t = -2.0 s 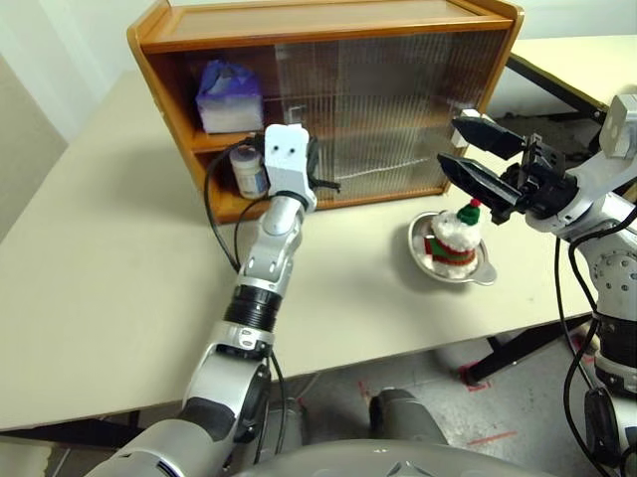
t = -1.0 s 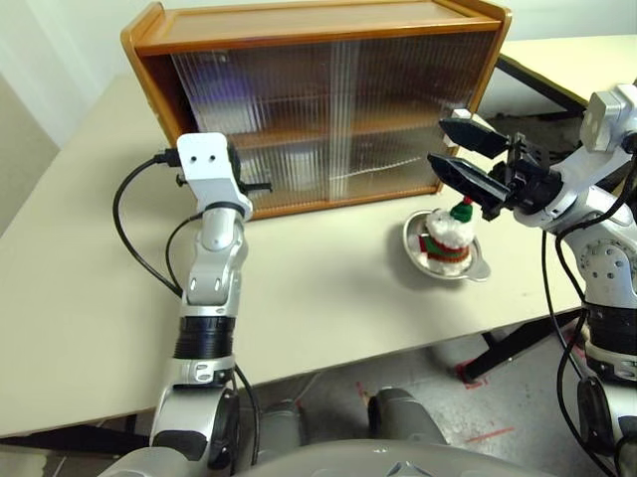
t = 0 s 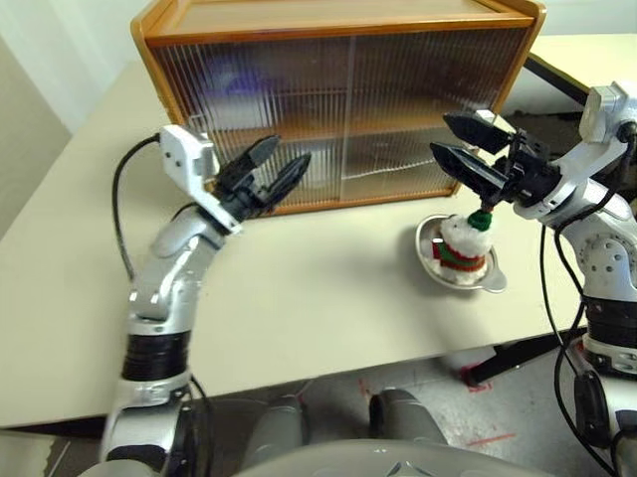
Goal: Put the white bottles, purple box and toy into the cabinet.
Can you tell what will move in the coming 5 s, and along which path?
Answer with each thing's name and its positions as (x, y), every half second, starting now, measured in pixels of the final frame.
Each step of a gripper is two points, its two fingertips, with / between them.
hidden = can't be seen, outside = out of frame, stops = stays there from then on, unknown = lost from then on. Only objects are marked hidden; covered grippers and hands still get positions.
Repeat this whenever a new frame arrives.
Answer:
ribbed glass sliding door: (272, 124) (266, 123) (270, 124) (270, 124) (265, 125) (260, 126) (256, 127) (269, 124) stops
ribbed glass sliding door: (418, 116) (412, 115) (416, 116) (416, 116) (371, 118) (314, 122) (276, 125) (292, 123) stops
white plush toy with green hat: (463, 248) (460, 245) (462, 247) (462, 247) (459, 246) (455, 243) (451, 242) (462, 248) stops
left gripper: (279, 137)/(311, 154) (257, 138)/(282, 175) (253, 142)/(279, 178) (254, 140)/(281, 175) (255, 139)/(282, 174) (256, 137)/(285, 172) (253, 138)/(282, 173) (259, 140)/(287, 176) (262, 144)/(288, 179) stops
right gripper: (430, 144)/(444, 117) (504, 135)/(514, 133) (494, 135)/(503, 134) (490, 126)/(501, 121) (442, 133)/(451, 127) (385, 142)/(392, 134) (351, 145)/(359, 137) (401, 114)/(410, 105) (435, 185)/(459, 173) (464, 249)/(500, 235) (456, 260)/(488, 245)

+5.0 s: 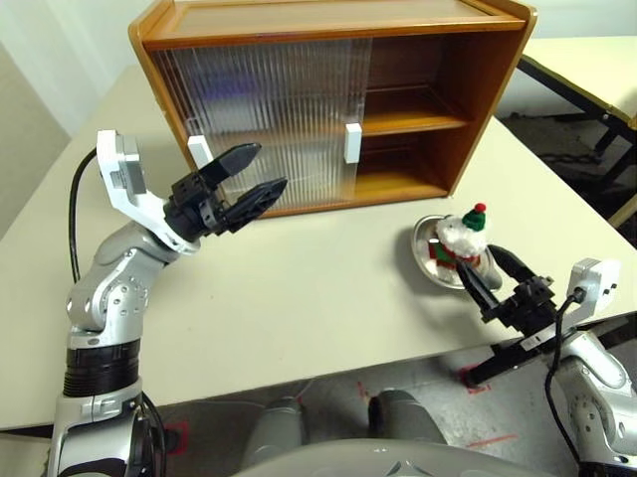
white plush toy with green hat: (460, 245) (462, 246) (465, 245) (459, 142) (437, 106) (421, 90) (408, 85) stops
left gripper: (261, 145)/(288, 180) (261, 140)/(288, 175) (264, 137)/(291, 171) (270, 134)/(297, 170) (265, 135)/(293, 170) (264, 136)/(292, 172) (264, 137)/(293, 171) (266, 136)/(294, 171) (272, 135)/(303, 170) (278, 135)/(308, 170) (277, 140)/(306, 174)
right gripper: (456, 260)/(488, 245) (451, 244)/(484, 235) (481, 246)/(490, 241) (475, 145)/(485, 138) (448, 101)/(457, 94) (432, 80)/(441, 75) (415, 76)/(429, 69) (406, 80)/(438, 64) (415, 91)/(456, 76) (417, 196)/(449, 184) (466, 227)/(488, 210)

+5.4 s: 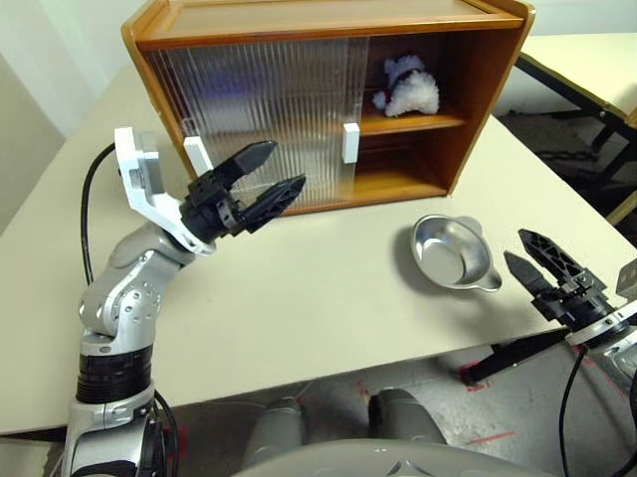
steel bowl with handles: (452, 251) (459, 252) (458, 252) (459, 251) (459, 251) (459, 251) (459, 251) (461, 252) (455, 247) (450, 242) (438, 220)
right gripper: (505, 252)/(520, 231) (487, 262)/(499, 236) (514, 257)/(529, 232) (507, 277)/(516, 250) (501, 294)/(509, 268) (497, 299)/(508, 275) (491, 295)/(502, 271) (477, 290)/(485, 263) (479, 282)/(483, 262) (481, 274)/(481, 261) (470, 249)/(469, 240)

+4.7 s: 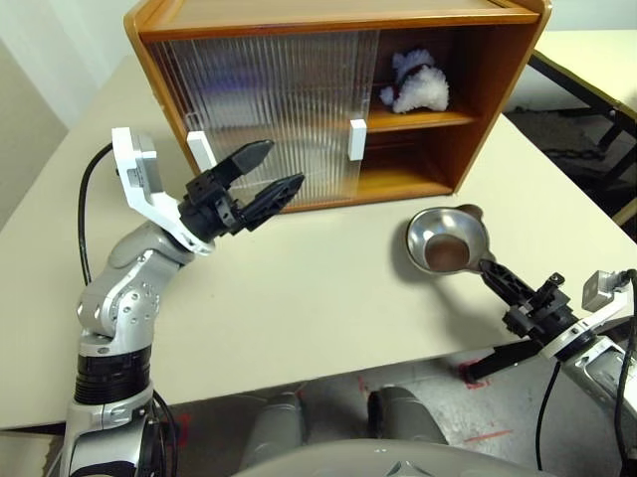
steel bowl with handles: (448, 241) (430, 203) (411, 159) (404, 151) (404, 163) (400, 164) (406, 157) stops
left gripper: (274, 142)/(305, 175) (272, 140)/(303, 174) (269, 138)/(301, 172) (264, 134)/(297, 168) (261, 130)/(295, 165) (257, 127)/(291, 163) (254, 125)/(290, 160) (257, 127)/(293, 162) (262, 129)/(299, 163) stops
right gripper: (482, 270)/(481, 260) (461, 231)/(461, 222) (438, 186)/(440, 176) (422, 170)/(426, 161) (418, 182)/(422, 174) (412, 183)/(415, 175) (415, 181)/(419, 172) (416, 189)/(423, 174) (423, 203)/(434, 181) (339, 226)/(365, 206) (309, 173)/(321, 162)

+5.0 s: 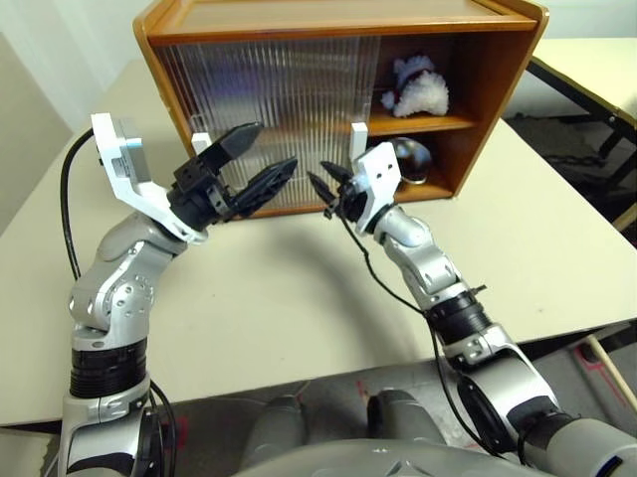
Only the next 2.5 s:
ribbed glass sliding door: (296, 122) (322, 121) (382, 118) (415, 117) stops
left gripper: (263, 124)/(297, 159) (265, 119)/(301, 154) (268, 115)/(304, 151) (268, 116)/(303, 153) (257, 135)/(295, 166) (205, 235)/(250, 238)
right gripper: (309, 173)/(321, 162) (367, 143)/(385, 140) (423, 144)/(446, 142) (448, 142)/(470, 141) (428, 162)/(450, 158) (431, 244)/(474, 232)

